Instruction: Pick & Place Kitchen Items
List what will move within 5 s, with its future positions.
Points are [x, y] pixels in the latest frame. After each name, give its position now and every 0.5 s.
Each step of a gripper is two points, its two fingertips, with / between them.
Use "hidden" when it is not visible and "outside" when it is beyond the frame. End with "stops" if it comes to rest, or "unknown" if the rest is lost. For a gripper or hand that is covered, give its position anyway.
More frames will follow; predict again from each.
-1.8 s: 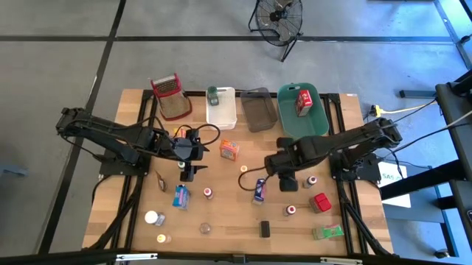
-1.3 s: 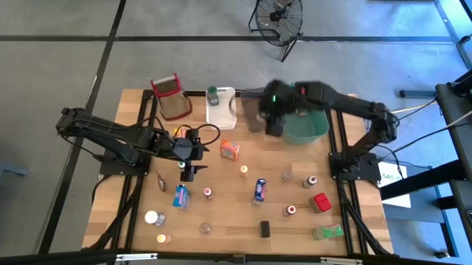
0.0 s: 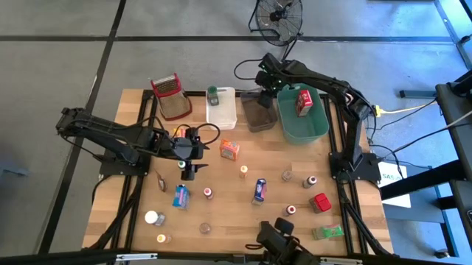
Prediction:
robot's left gripper: [209, 150]/[208, 164] [209, 150]/[208, 165] [209, 150]/[208, 165] [209, 150]/[208, 165] [209, 150]/[208, 164] [209, 150]/[208, 165] [207, 154]/[206, 169] [205, 160]/[204, 174] [205, 163]/[202, 178] [206, 160]/[203, 175] [208, 157]/[205, 172]
robot's right gripper: [262, 97]/[265, 91] [263, 99]/[266, 94] [264, 102]/[267, 96] [264, 102]/[267, 96] [265, 101]/[269, 93] [266, 98]/[270, 89] [266, 125]/[268, 114] [266, 168]/[268, 156] [271, 193]/[279, 182] [303, 232]/[304, 217] [325, 248]/[321, 231]

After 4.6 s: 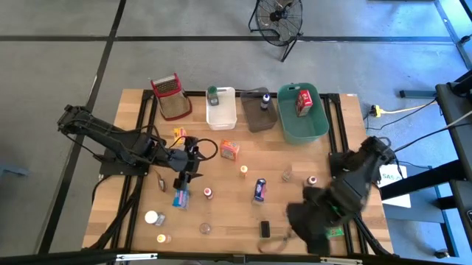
green carton: [328, 232] hidden hidden hidden [328, 232] [328, 232] [328, 232] hidden hidden [305, 206] [299, 152]
robot's left gripper: [207, 159]/[203, 174] [209, 157]/[205, 172] [210, 156]/[207, 171] [212, 151]/[210, 166] [212, 152]/[210, 167] [213, 152]/[210, 167] [213, 152]/[210, 167] [213, 152]/[210, 167] [213, 152]/[210, 167] [212, 158]/[208, 173] [211, 162]/[206, 177]
robot's right gripper: [311, 239]/[310, 223] [328, 248]/[325, 231] [340, 238]/[338, 223] [343, 237]/[340, 222] [338, 242]/[335, 226] [337, 242]/[334, 227] [335, 238]/[333, 224] [333, 237]/[331, 224] [330, 237]/[329, 231] [316, 213]/[317, 208] [300, 152]/[302, 148]

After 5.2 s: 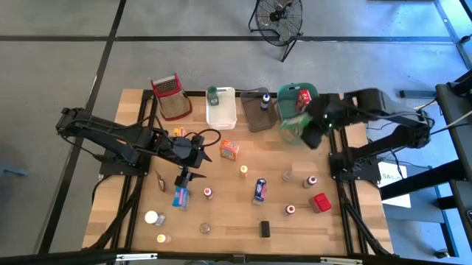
green carton: [296, 124] [310, 110] [312, 116] stops
robot's right gripper: [304, 128]/[307, 124] [316, 112]/[320, 109] [314, 114]/[317, 113] [313, 113]/[316, 112] [310, 113]/[315, 111] [310, 112]/[318, 109] [310, 106]/[320, 103] [313, 116]/[321, 114] [318, 148]/[324, 143] [311, 168]/[314, 159] [315, 179]/[320, 169]

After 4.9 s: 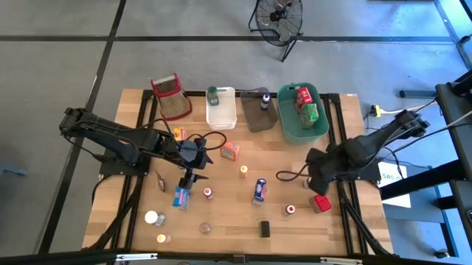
robot's right gripper: [315, 179]/[320, 169] [315, 181]/[320, 171] [312, 184]/[317, 174] [310, 184]/[315, 175] [310, 188]/[315, 179] [307, 187]/[312, 178] [304, 185]/[308, 176] [305, 186]/[309, 178] [305, 185]/[308, 180] [305, 185]/[308, 179] [283, 153]/[284, 145]

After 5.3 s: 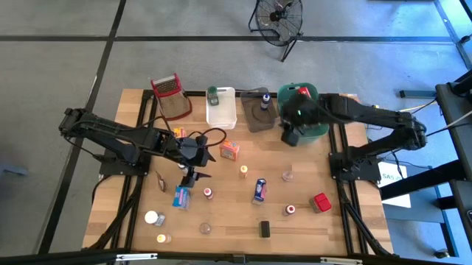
robot's left gripper: [215, 162]/[211, 176] [215, 166]/[212, 180] [216, 167]/[213, 181] [216, 167]/[213, 181] [214, 172]/[210, 186] [214, 173]/[209, 187] [213, 173]/[209, 187] [213, 173]/[209, 188] [212, 176]/[208, 190] [209, 185]/[202, 199] [209, 187]/[204, 201]
robot's right gripper: [278, 124]/[281, 117] [269, 110]/[271, 105] [270, 109]/[272, 104] [269, 109]/[271, 103] [268, 111]/[271, 106] [268, 111]/[271, 104] [268, 109]/[272, 100] [269, 113]/[272, 102] [263, 149]/[262, 137] [264, 169]/[264, 155] [265, 172]/[267, 158]

